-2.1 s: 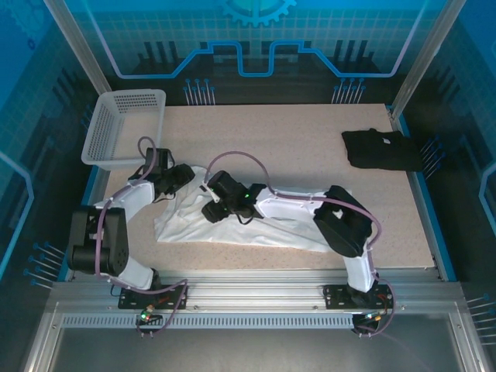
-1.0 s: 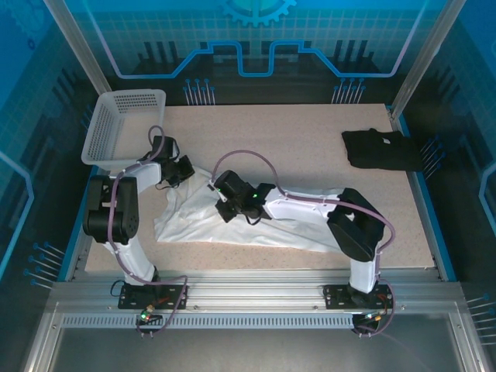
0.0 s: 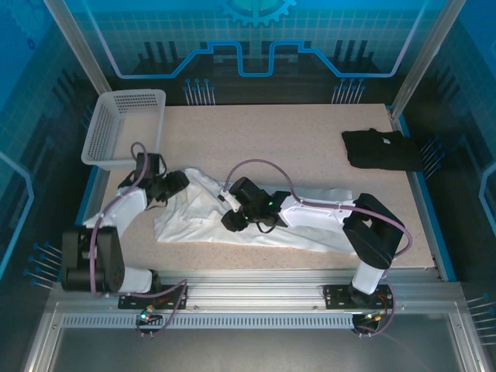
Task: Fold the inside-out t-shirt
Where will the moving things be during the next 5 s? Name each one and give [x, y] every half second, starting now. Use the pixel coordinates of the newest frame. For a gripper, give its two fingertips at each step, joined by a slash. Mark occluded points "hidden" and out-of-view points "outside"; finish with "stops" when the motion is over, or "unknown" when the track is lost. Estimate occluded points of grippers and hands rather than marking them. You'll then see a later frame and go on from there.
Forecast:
white t-shirt: [250, 215] [249, 214] [249, 214] [249, 214] [249, 214] [249, 214] [249, 214] [250, 214] [254, 215] [242, 210] [220, 204]
robot's left gripper: [174, 190]/[185, 182] [185, 213]/[189, 209] [183, 212]/[184, 212] [170, 224]/[180, 216] [185, 190]/[194, 183] [175, 186]/[190, 177] [166, 202]/[184, 188] [185, 204]/[199, 195] [202, 205]/[203, 204] [192, 203]/[193, 202] [150, 174]/[150, 174]
robot's right gripper: [226, 221]/[233, 215] [220, 216]/[224, 213] [225, 219]/[232, 215] [220, 216]/[229, 211] [222, 219]/[227, 217] [228, 225]/[238, 219] [233, 224]/[246, 215] [235, 225]/[248, 217] [236, 226]/[249, 217] [251, 208]/[266, 201] [285, 198]/[302, 195]

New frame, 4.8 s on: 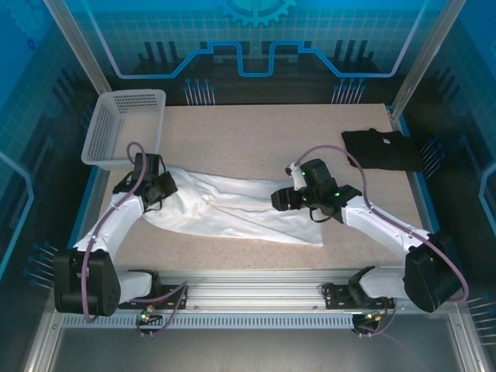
white t-shirt: [232, 207] [202, 199] [225, 202] [237, 201] [240, 199] stops
robot's left gripper: [167, 187]/[168, 187] [146, 174]/[147, 174] [191, 174]/[191, 174] [272, 183]/[286, 184] [225, 201]/[243, 199] [252, 210]/[261, 208] [266, 214]/[279, 217] [215, 189]/[229, 185] [214, 198]/[228, 194] [214, 204]/[228, 200] [219, 201]/[234, 200]
robot's right gripper: [274, 199]/[290, 194] [276, 202]/[289, 201] [286, 190]/[299, 189] [308, 191]/[323, 192] [271, 185]/[287, 184] [259, 178]/[272, 177] [291, 176]/[303, 178] [268, 172]/[282, 172] [276, 174]/[276, 174] [284, 173]/[285, 173] [293, 176]/[300, 178]

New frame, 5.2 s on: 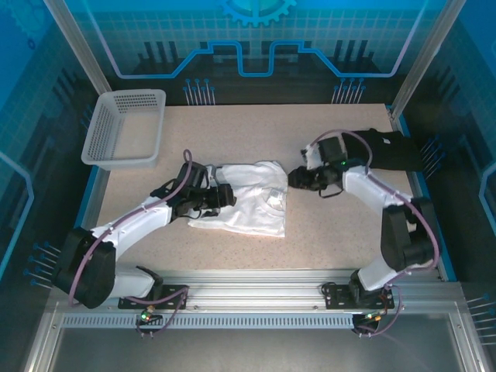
white t-shirt: [240, 198] [240, 198] [244, 201] [246, 204] [246, 204] [246, 204] [246, 203] [245, 179] [245, 139] [251, 187] [246, 198]
robot's left gripper: [215, 198]/[230, 196] [209, 174]/[224, 169] [225, 225]/[241, 223] [210, 179]/[226, 173] [204, 179]/[220, 171] [221, 182]/[231, 177] [225, 178]/[227, 177] [222, 167]/[223, 166] [220, 96]/[221, 95] [234, 187]/[235, 187] [224, 200]/[225, 200]
robot's right gripper: [288, 183]/[295, 184] [267, 228]/[275, 228] [271, 182]/[279, 183] [275, 169]/[290, 168] [268, 173]/[285, 173] [265, 174]/[276, 175] [266, 175]/[268, 175] [268, 162]/[268, 162] [275, 86]/[275, 86] [276, 180]/[277, 180] [273, 186]/[274, 186]

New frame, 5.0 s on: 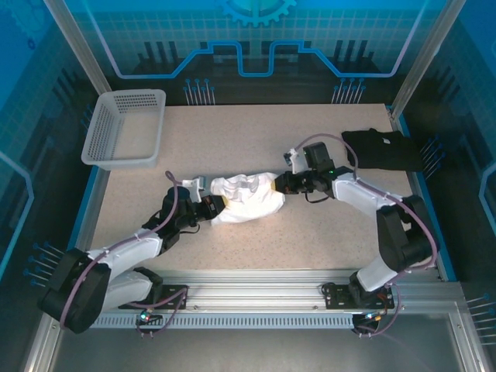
white t-shirt: [246, 198] [243, 202] [243, 202] [243, 202] [244, 202] [246, 203] [248, 203] [246, 204] [248, 202] [294, 175] [332, 155]
robot's left gripper: [224, 200]/[225, 200] [215, 207]/[219, 205] [199, 205]/[216, 200] [205, 213]/[222, 205] [209, 213]/[221, 206] [222, 212]/[230, 207] [221, 211]/[231, 207] [221, 211]/[231, 207] [221, 211]/[233, 205] [207, 203]/[224, 196] [206, 199]/[223, 193]
robot's right gripper: [274, 186]/[274, 186] [267, 190]/[268, 190] [273, 177]/[283, 177] [263, 189]/[275, 188] [262, 193]/[274, 193] [261, 197]/[273, 197] [269, 192]/[286, 192] [260, 197]/[271, 198] [263, 196]/[264, 196] [306, 169]/[308, 170] [350, 125]/[352, 125]

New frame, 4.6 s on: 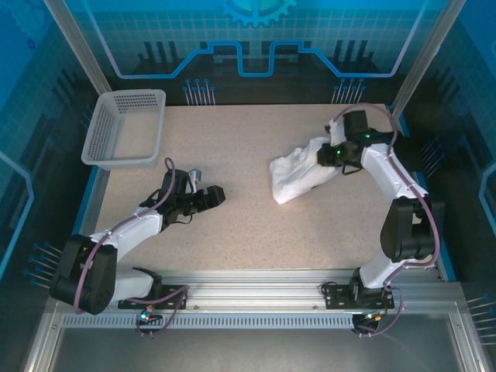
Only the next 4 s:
white t-shirt: [305, 169] [339, 152] [372, 134] [378, 140] [384, 145] stops
robot's left gripper: [206, 202]/[223, 196] [206, 199]/[223, 192] [207, 200]/[224, 193] [209, 197]/[226, 191] [209, 199]/[226, 193] [192, 183]/[214, 179] [156, 185]/[184, 179] [157, 179]/[184, 176] [159, 173]/[186, 172]
robot's right gripper: [319, 160]/[321, 160] [355, 121]/[357, 121] [388, 121]/[390, 121] [396, 133]/[405, 133] [396, 127]/[418, 126] [342, 135]/[373, 132] [330, 186]/[360, 183] [328, 177]/[356, 176] [324, 175]/[350, 174]

